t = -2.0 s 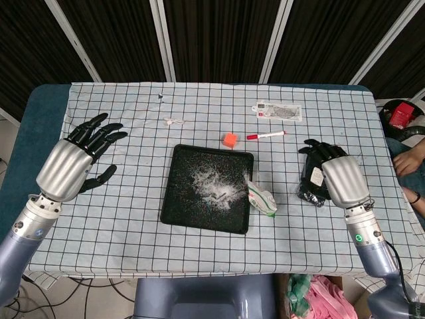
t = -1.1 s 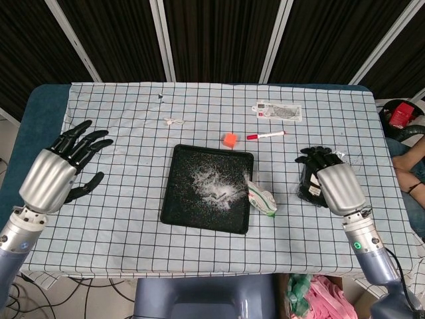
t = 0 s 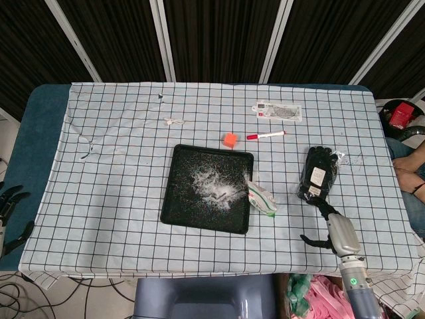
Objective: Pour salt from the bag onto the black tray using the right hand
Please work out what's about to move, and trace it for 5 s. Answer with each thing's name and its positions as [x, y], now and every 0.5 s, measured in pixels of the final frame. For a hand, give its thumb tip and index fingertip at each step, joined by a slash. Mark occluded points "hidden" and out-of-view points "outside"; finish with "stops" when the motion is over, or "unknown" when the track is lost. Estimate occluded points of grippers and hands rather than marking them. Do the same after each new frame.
white and green salt bag: [262, 198] [262, 198] [262, 198] [262, 198] [264, 197] [269, 194] [271, 191] [272, 187] [266, 186] [256, 188] [250, 189]
left robot hand: [32, 223]/[30, 194] [23, 219]/[19, 191] [18, 217]/[14, 189] [17, 216]/[12, 188] [16, 216]/[11, 188] [17, 217]/[12, 189] [19, 217]/[14, 190] [17, 217]/[13, 190] [14, 217]/[9, 190] [12, 216]/[7, 189] [11, 216]/[4, 189]
right robot hand: [301, 236]/[307, 201] [278, 227]/[284, 195] [263, 220]/[268, 189] [256, 213]/[263, 183] [255, 207]/[262, 179] [257, 202]/[266, 179] [259, 199]/[270, 177] [263, 195]/[270, 172] [263, 196]/[261, 171] [257, 198]/[252, 173] [254, 197]/[248, 174]

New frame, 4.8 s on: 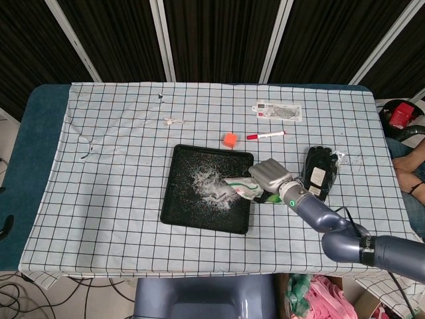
white and green salt bag: [252, 189] [248, 187] [246, 188] [245, 188] [246, 188] [248, 189] [248, 189] [247, 188] [246, 188] [243, 189] [234, 191]
right robot hand: [254, 198]/[249, 174] [253, 195]/[246, 173] [253, 196]/[243, 174] [252, 196]/[242, 174] [252, 196]/[241, 175] [252, 195]/[241, 175] [252, 194]/[241, 174] [252, 192]/[241, 173] [252, 192]/[241, 172] [249, 194]/[238, 173] [239, 197]/[229, 175]

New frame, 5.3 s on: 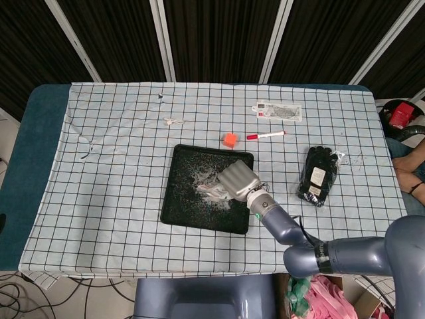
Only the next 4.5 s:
white and green salt bag: [224, 192] [220, 189] [231, 181] [256, 171] [283, 174] [277, 187] [269, 187] [263, 190] stops
right robot hand: [230, 199]/[221, 175] [224, 197]/[218, 173] [227, 191]/[229, 166] [248, 181]/[251, 155] [274, 181]/[283, 158] [268, 193]/[278, 172] [261, 193]/[271, 173] [254, 197]/[263, 174] [254, 205]/[261, 173] [261, 209]/[269, 174]

